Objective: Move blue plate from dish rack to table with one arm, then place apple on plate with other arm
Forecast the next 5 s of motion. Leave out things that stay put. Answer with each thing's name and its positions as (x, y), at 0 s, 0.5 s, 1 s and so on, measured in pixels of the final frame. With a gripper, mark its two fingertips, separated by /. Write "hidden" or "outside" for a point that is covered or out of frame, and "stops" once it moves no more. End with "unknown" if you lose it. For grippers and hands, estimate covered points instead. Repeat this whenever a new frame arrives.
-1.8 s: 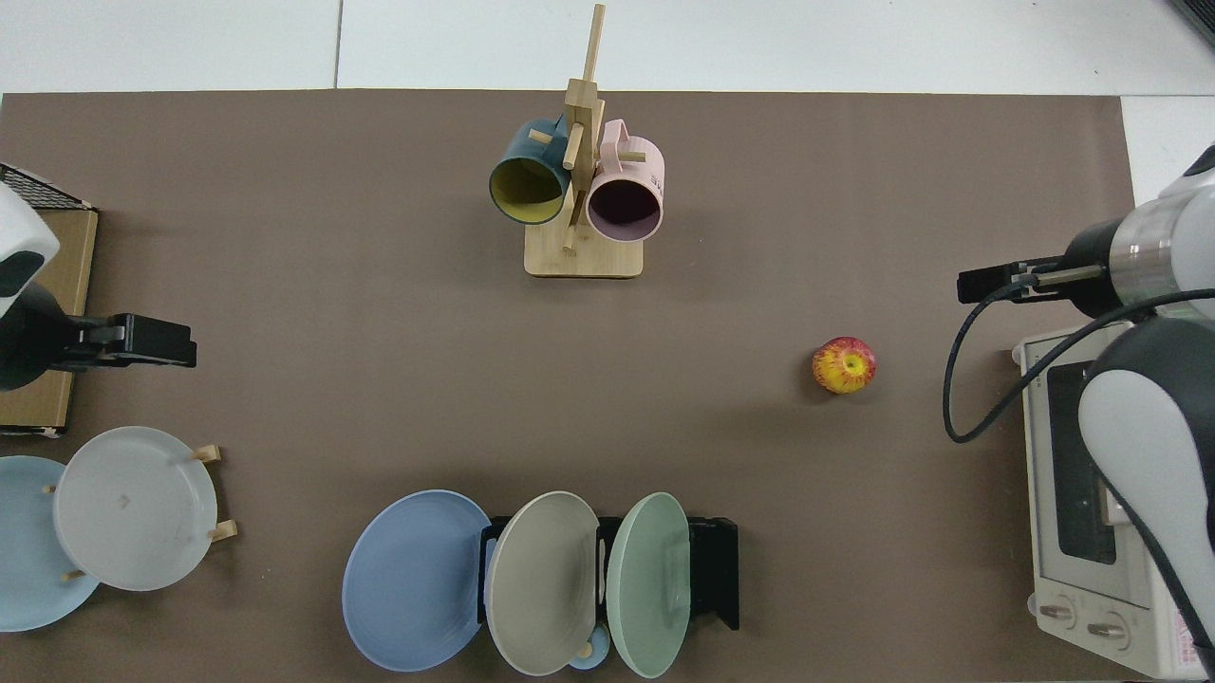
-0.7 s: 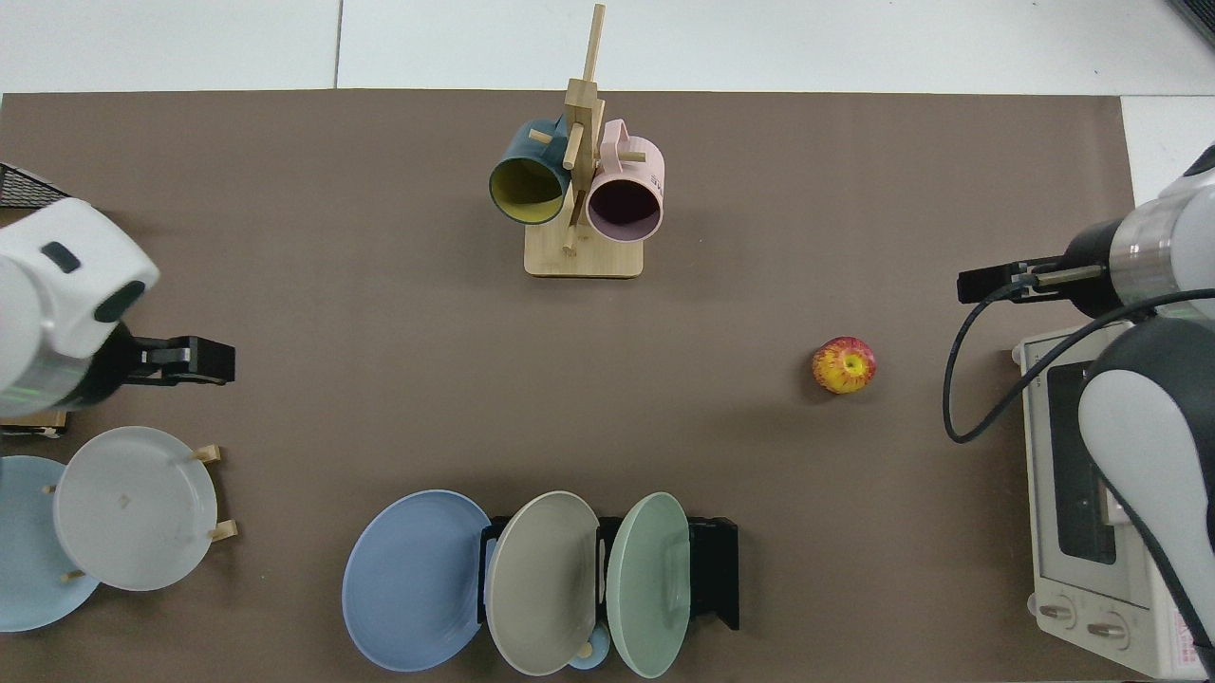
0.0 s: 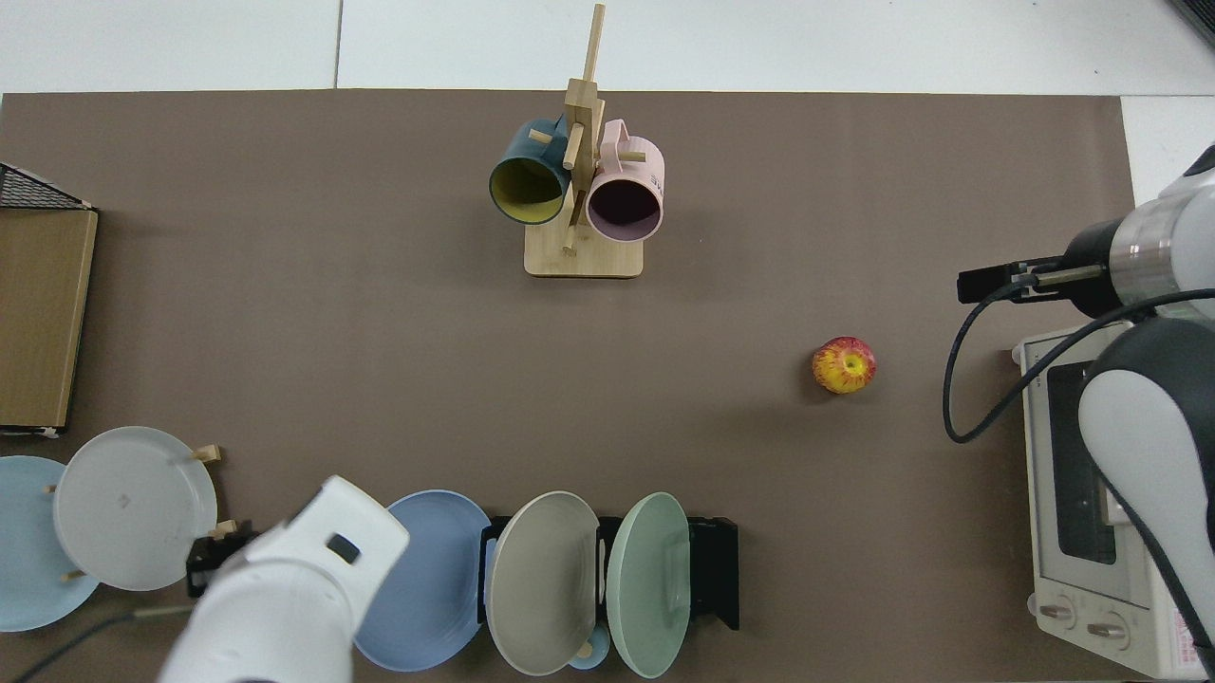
blue plate: (418, 581) (418, 581) (418, 581) (418, 581) (418, 581) (419, 575) (406, 566) (378, 554) (330, 531) (369, 366) (533, 385)
red-yellow apple: (843, 364) (843, 364) (843, 364) (843, 364) (843, 364) (843, 364) (843, 364) (847, 358) (861, 342) (921, 315) (941, 311)
left gripper: (319, 581)/(323, 600) (341, 592)/(349, 611) (364, 575)/(375, 598) (361, 579)/(374, 599) (362, 577)/(372, 594) (363, 571)/(370, 585) (355, 574)/(363, 585) (326, 576)/(335, 586) (259, 560)/(267, 571) (283, 359)/(289, 375) (473, 388)/(477, 404)
right gripper: (1006, 277)/(1010, 313) (1006, 277)/(1010, 313) (1006, 277)/(1010, 313) (1008, 277)/(1012, 313) (923, 286)/(929, 328) (858, 319)/(867, 376) (845, 331)/(855, 386) (843, 332)/(853, 385) (857, 315)/(866, 369) (917, 285)/(925, 343) (937, 283)/(945, 340)

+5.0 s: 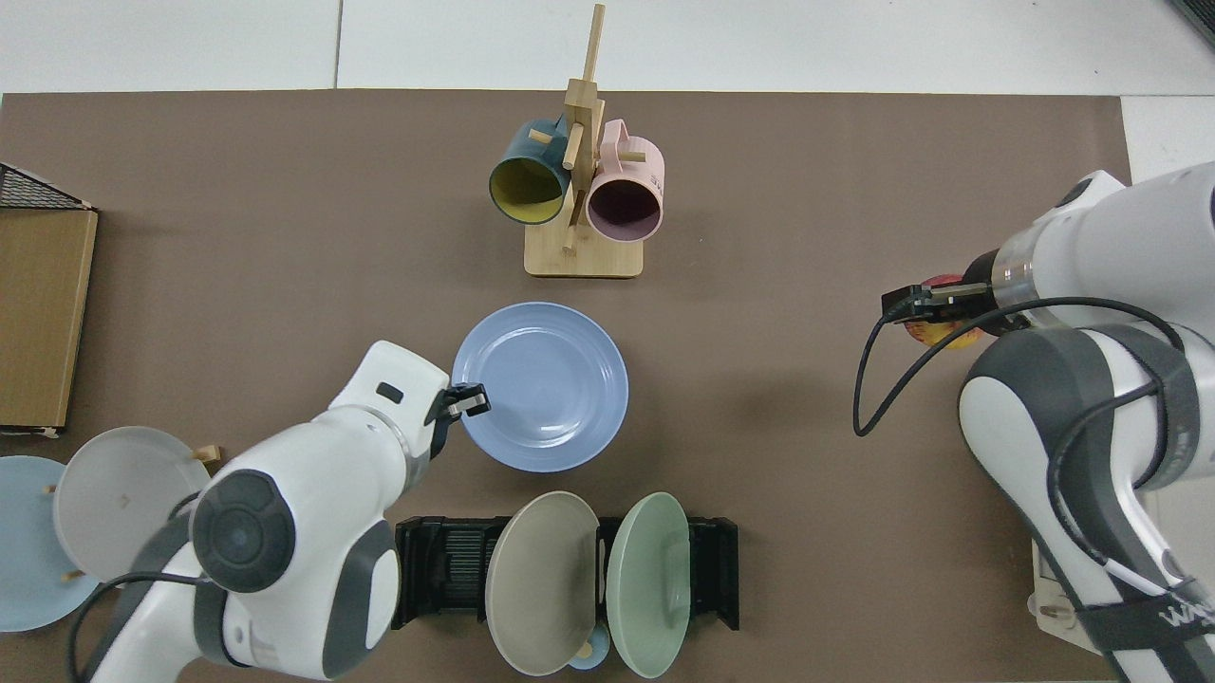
blue plate: (541, 387) (567, 411) (579, 423) (590, 432) stops
red-yellow apple: (942, 311) (942, 311) (942, 311) (942, 311) (942, 311) (917, 315) (791, 359) hidden hidden hidden (594, 419)
left gripper: (482, 391)/(486, 406) (514, 419)/(518, 434) (527, 429)/(529, 442) (538, 435)/(540, 448) (538, 422)/(542, 440) (418, 371)/(419, 392) (255, 332)/(258, 358) (219, 323)/(223, 350) stops
right gripper: (938, 283)/(945, 340) (938, 283)/(945, 340) (938, 283)/(945, 340) (938, 283)/(945, 340) (938, 283)/(945, 340) (913, 287)/(922, 344) (787, 329)/(794, 389) (646, 380)/(646, 437) (601, 395)/(597, 449) (596, 391)/(592, 450) (651, 334)/(650, 390)

